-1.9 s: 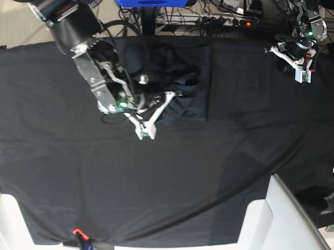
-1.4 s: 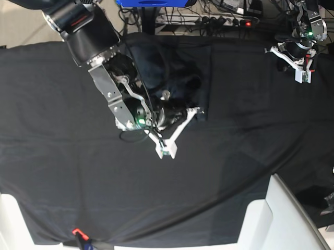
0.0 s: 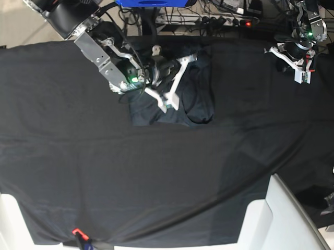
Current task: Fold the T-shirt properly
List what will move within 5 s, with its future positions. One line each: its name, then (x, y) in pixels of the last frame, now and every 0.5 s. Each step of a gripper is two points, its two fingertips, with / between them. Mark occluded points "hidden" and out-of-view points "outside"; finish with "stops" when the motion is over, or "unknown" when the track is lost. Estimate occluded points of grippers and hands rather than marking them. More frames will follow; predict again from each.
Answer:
dark navy T-shirt: (171, 84) (171, 84) (171, 84) (171, 84) (170, 84) (168, 83) (174, 81) (179, 77) (176, 79) (168, 84) (160, 87)
robot's left gripper: (281, 71)/(281, 71) (282, 71)/(282, 71) (249, 92)/(249, 92) (223, 89)/(201, 83) (201, 91)/(180, 88) (188, 89)/(186, 89) (199, 88)/(196, 87) (192, 83)/(190, 79) (187, 95)/(187, 91) (178, 116)/(179, 112) (161, 113)/(162, 109)
robot's right gripper: (178, 68)/(177, 68) (180, 73)/(180, 73) (164, 71)/(164, 71) (128, 105)/(128, 105) (128, 98)/(128, 98) (117, 99)/(116, 99) (99, 100)/(99, 100) (99, 101)/(99, 101) (94, 96)/(94, 96) (65, 105)/(65, 105) (58, 103)/(58, 103)

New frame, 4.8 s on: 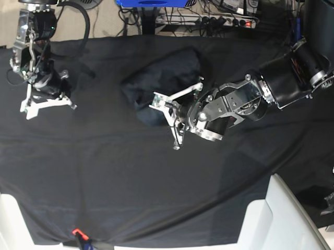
dark navy T-shirt: (164, 87) (157, 87) (155, 87) (156, 87) (155, 89) (157, 92) (157, 96) (158, 99) stops
robot's left gripper: (171, 112)/(173, 108) (149, 110)/(151, 107) (145, 110)/(147, 106) (154, 108)/(156, 104) (148, 111)/(149, 108) (151, 121)/(158, 105) (148, 141)/(160, 112) (160, 150)/(170, 121) (146, 161)/(151, 130) (159, 158)/(166, 127) (173, 104)/(173, 99)
robot's right gripper: (62, 103)/(62, 103) (50, 102)/(50, 102) (54, 91)/(54, 91) (54, 92)/(54, 92) (55, 91)/(55, 91) (55, 91)/(55, 91) (56, 90)/(55, 90) (56, 90)/(56, 90) (56, 90)/(56, 90) (59, 109)/(59, 109) (118, 87)/(118, 87)

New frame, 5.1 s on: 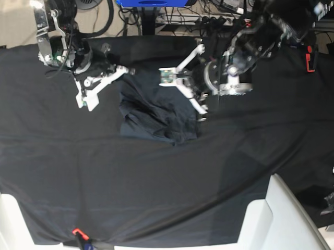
robot's left gripper: (179, 86)/(179, 86) (184, 82)/(184, 82) (191, 69)/(191, 69) (200, 87)/(200, 87) (271, 57)/(270, 57) (270, 50)/(270, 50) stops
robot's right gripper: (120, 80)/(120, 80) (140, 75)/(139, 75) (138, 68)/(138, 68) (110, 103)/(109, 103) (126, 127)/(115, 125) (123, 123)/(112, 121) (131, 126)/(120, 122) (126, 123)/(123, 122) (125, 128)/(125, 128) (123, 147)/(123, 147) (122, 146)/(121, 146)

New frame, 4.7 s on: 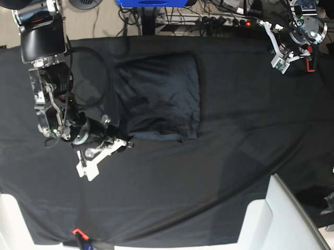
robot's left gripper: (271, 52)/(271, 52) (271, 52)/(271, 52) (270, 57)/(270, 57) (270, 59)/(270, 59) (246, 76)/(246, 76) (199, 84)/(199, 84) (200, 72)/(200, 72) (208, 72)/(208, 72) (190, 90)/(190, 90) (180, 73)/(180, 73) (189, 83)/(189, 83)
robot's right gripper: (122, 151)/(122, 151) (122, 150)/(122, 150) (118, 138)/(118, 138) (122, 149)/(110, 144) (116, 100)/(115, 100) (134, 83)/(134, 83) (129, 77)/(129, 77) (131, 75)/(131, 75) (127, 88)/(126, 88) (111, 91)/(110, 91) (111, 90)/(111, 90)

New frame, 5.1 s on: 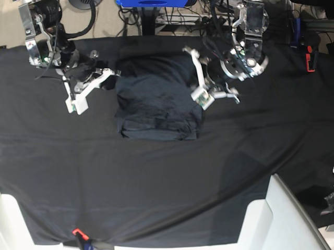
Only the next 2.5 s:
robot's left gripper: (190, 89)/(190, 88) (218, 45)/(218, 45) outside outside (204, 8)/(204, 8) unknown
robot's right gripper: (111, 90)/(111, 90) (85, 74)/(85, 74) outside outside outside unknown

